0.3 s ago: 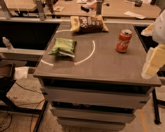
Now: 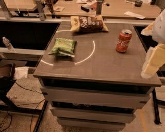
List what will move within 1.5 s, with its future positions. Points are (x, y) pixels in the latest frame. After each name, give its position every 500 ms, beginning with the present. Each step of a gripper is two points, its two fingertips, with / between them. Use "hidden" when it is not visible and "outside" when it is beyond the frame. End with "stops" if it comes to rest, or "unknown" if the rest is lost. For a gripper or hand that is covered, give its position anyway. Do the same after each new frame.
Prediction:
robot gripper: (146, 76)/(142, 33) (135, 69)/(130, 28) (125, 61)/(122, 20) (120, 54)/(120, 14)

